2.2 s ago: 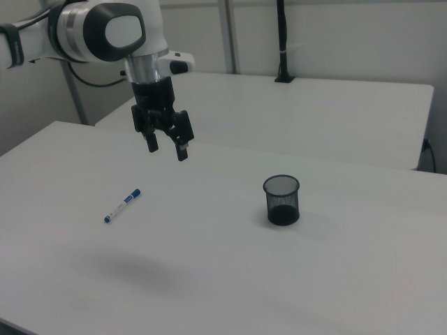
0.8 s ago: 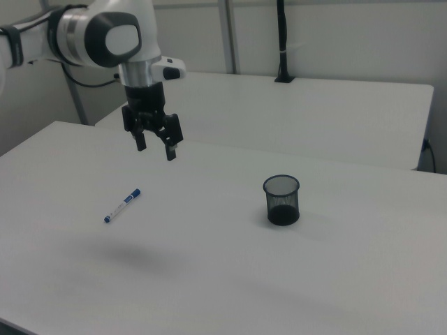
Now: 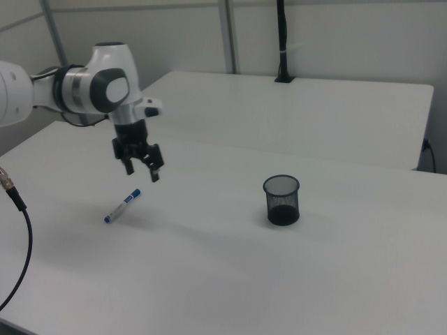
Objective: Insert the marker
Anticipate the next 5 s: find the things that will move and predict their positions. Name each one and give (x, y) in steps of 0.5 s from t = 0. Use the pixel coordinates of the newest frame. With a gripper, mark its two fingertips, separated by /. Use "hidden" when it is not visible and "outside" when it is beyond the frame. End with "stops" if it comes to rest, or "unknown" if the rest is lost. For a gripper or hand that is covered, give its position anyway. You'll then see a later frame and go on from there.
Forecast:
blue and white marker: (122, 206) (122, 206) (122, 206) (122, 206) (122, 206) (122, 206) (122, 206) (124, 204) (128, 197) (132, 191) (150, 175)
gripper: (155, 181)/(132, 175) (139, 200)/(119, 196) (133, 204)/(116, 201) (130, 206)/(120, 204) (128, 207)/(119, 205) (131, 199)/(118, 196) (139, 191)/(127, 188) (140, 193)/(132, 191) (138, 192)/(134, 191) (142, 187)/(138, 186) (165, 166)/(161, 165)

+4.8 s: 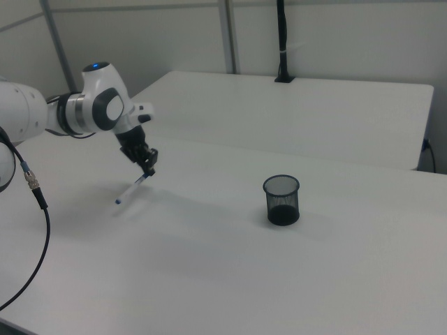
blue and white marker: (135, 186) (177, 155) (219, 123) (255, 114) (284, 137) (298, 158) (286, 177) (275, 193) (278, 194) (282, 193) (283, 193)
gripper: (152, 175)/(148, 174) (192, 137)/(188, 136) (236, 96)/(232, 94) (275, 80)/(270, 78) (306, 106)/(301, 103) (317, 140)/(312, 137) (305, 148)/(297, 143) (301, 146)/(277, 133) (278, 153)/(257, 139) (190, 164)/(173, 153) (172, 155)/(148, 145)

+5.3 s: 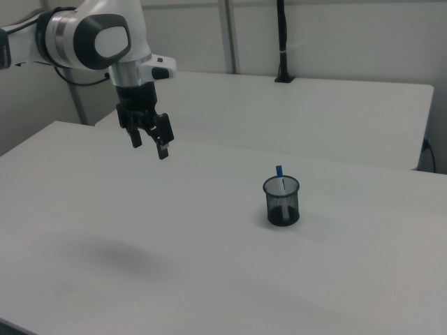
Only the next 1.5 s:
gripper: (164, 157)/(140, 147) (166, 150)/(144, 137) (170, 150)/(147, 137) (170, 149)/(147, 137)

